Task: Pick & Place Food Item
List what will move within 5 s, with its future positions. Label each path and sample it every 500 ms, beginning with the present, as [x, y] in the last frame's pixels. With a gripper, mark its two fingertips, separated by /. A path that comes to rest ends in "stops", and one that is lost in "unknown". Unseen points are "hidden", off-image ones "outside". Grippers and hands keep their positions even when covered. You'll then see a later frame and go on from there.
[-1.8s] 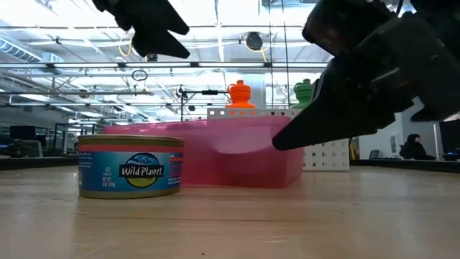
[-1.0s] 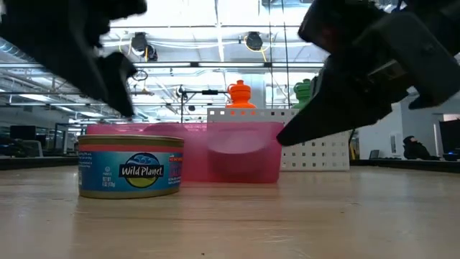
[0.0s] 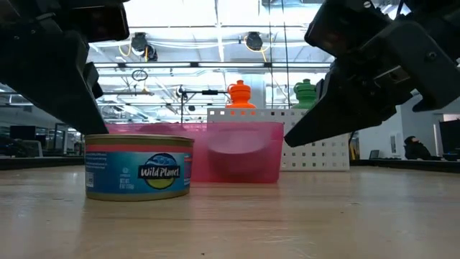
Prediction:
Wild Planet tuna can: [139, 168] [92, 150] [61, 139] [58, 138] [58, 136] [58, 136] [58, 136] [58, 136] [59, 135] [83, 136] [104, 137]
left gripper: [111, 140]/[101, 95] [71, 140]/[76, 110] [44, 139]/[63, 119] [40, 137]/[65, 119] outside outside [36, 53]/[106, 78] [14, 83]/[94, 88] [25, 104]/[111, 99] [83, 92]/[145, 88] [119, 73]/[146, 78]
right gripper: [286, 141]/[293, 138] [284, 137]/[291, 135] [282, 135]/[290, 132] [282, 135]/[290, 133] [283, 137]/[291, 134] [283, 136]/[291, 134] [282, 135]/[290, 133] [277, 136]/[285, 133] [277, 136]/[285, 133] [277, 136]/[285, 133] [254, 95]/[277, 86]

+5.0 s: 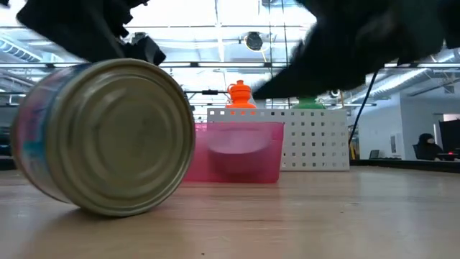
Wild Planet tuna can: [104, 137] [147, 140] [146, 139] [140, 140] [136, 142] [148, 143] [158, 143] [167, 144] [178, 144] [203, 134] [213, 136]
left gripper: [119, 73]/[146, 78] [74, 7]/[99, 65] [96, 4]/[114, 60] [114, 2]/[127, 58] [113, 38]/[119, 66] [101, 114]/[96, 83] [109, 131]/[105, 100] [118, 149]/[113, 118] [134, 172]/[128, 140] [160, 162]/[153, 145] [159, 132]/[158, 101]
right gripper: [254, 95]/[277, 86] [236, 17]/[207, 50] [199, 70]/[196, 62] [169, 112]/[185, 84] [157, 127]/[179, 109] [159, 127]/[178, 112] [159, 128]/[178, 113] [159, 128]/[178, 113] [159, 128]/[178, 114] [162, 127]/[179, 114] [168, 131]/[183, 116]

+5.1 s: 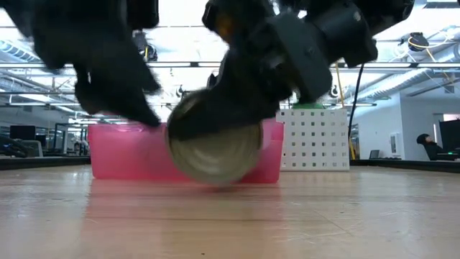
Wild Planet tuna can: [214, 137] [175, 72] [171, 116] [148, 147] [141, 147] [143, 147] stops
left gripper: [157, 125]/[158, 90] [101, 28]/[125, 12] [107, 33]/[172, 14] [112, 34]/[166, 21] [105, 21]/[98, 28] [98, 38]/[92, 53] [94, 46]/[107, 63] [93, 40]/[109, 58] [93, 43]/[109, 60] stops
right gripper: [169, 132]/[183, 117] [139, 59]/[155, 61] [147, 97]/[160, 103] [174, 96]/[190, 111] [309, 35]/[306, 85] [378, 23]/[355, 68] [391, 33]/[358, 62] [394, 36]/[359, 63] [393, 42]/[359, 67] [393, 48]/[359, 72] [393, 48]/[359, 72]

